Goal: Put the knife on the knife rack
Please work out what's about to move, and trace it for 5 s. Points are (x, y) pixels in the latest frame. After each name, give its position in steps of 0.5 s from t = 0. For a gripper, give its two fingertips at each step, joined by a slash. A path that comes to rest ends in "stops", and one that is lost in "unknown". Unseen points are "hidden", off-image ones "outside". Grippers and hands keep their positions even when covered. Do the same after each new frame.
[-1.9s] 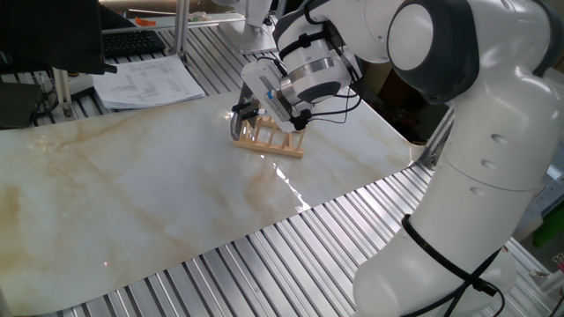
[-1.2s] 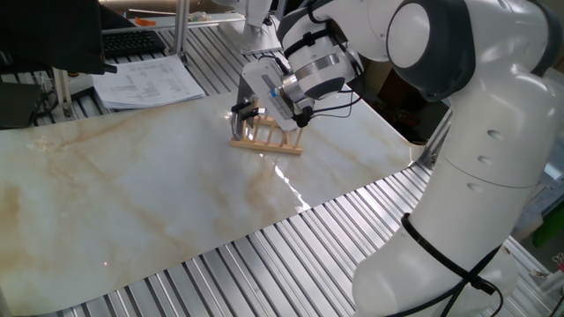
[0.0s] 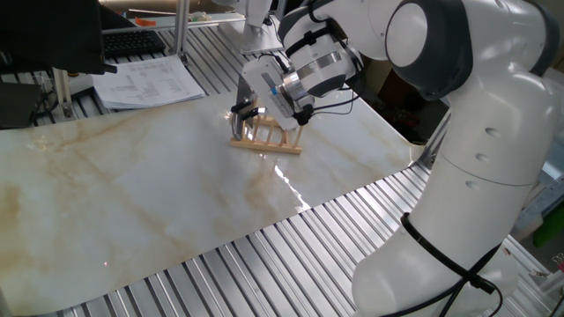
steel knife: (241, 105) (241, 104) (242, 106) (243, 110) (241, 129) stops
gripper: (237, 119)/(233, 114) (238, 119)/(233, 114) (238, 119)/(233, 114) (238, 119)/(233, 114) (238, 119)/(233, 114) (246, 126)/(227, 103) (247, 125)/(227, 102) (245, 123)/(223, 102) (247, 123)/(222, 105) (249, 122)/(221, 107) (250, 120)/(219, 111)

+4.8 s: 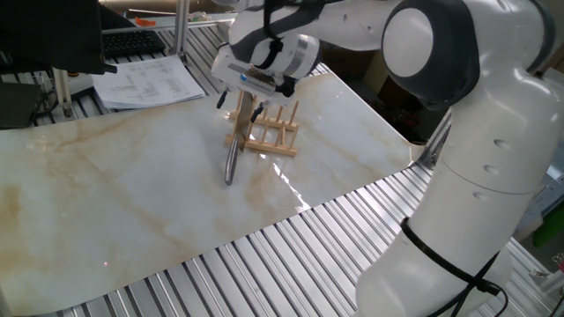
gripper: (249, 121)/(220, 109) (250, 119)/(219, 112) (250, 116)/(218, 116) (249, 113)/(219, 118) (250, 113)/(220, 120) (250, 115)/(221, 122) (251, 118)/(222, 125) (252, 119)/(223, 126) (252, 119)/(223, 126) (252, 119)/(223, 126) (234, 125)/(234, 125)

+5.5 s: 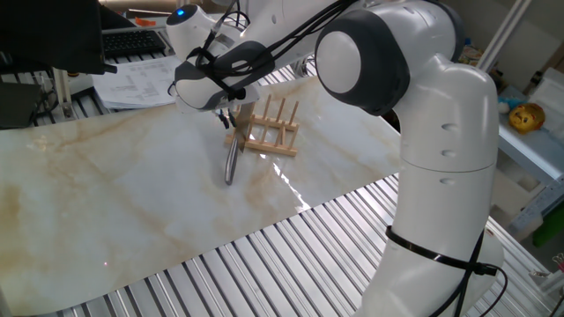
gripper: (234, 125)/(234, 125) (234, 125)/(234, 125) (234, 125)/(234, 125) (246, 124)/(216, 129) (249, 127)/(219, 133) (251, 130)/(222, 135) (252, 134)/(222, 140) stops

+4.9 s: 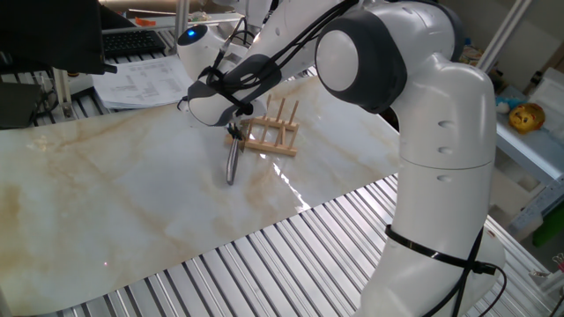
steel knife: (238, 133) (237, 132) (237, 122) (235, 111) (234, 106) (234, 103) (235, 101) (235, 98) stops
gripper: (253, 136)/(223, 142) (238, 139)/(238, 139) (236, 129)/(236, 129) (236, 120)/(236, 120) (235, 116)/(235, 116) (235, 114)/(235, 114) (236, 110)/(236, 110) stops

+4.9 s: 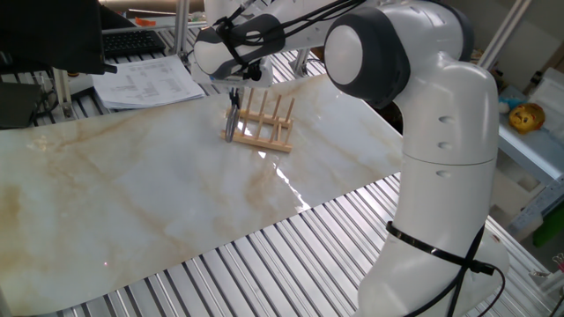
gripper: (236, 108)/(236, 108) (239, 105)/(239, 105) (238, 104)/(238, 104) (238, 105)/(238, 105) (238, 106)/(238, 106) (238, 106)/(238, 106) (238, 106)/(238, 106) (238, 106)/(238, 106) (238, 106)/(238, 106) (238, 106)/(238, 106) (253, 107)/(223, 105)

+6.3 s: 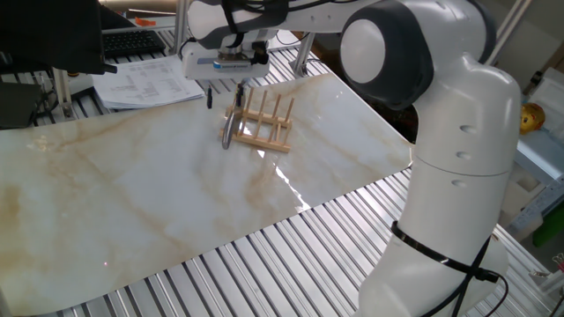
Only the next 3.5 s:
gripper: (244, 104)/(213, 103) (244, 104)/(213, 103) (232, 106)/(219, 105) (222, 112)/(222, 112) (222, 122)/(222, 122) (224, 121)/(224, 121) (223, 115)/(223, 115) (225, 108)/(225, 108)

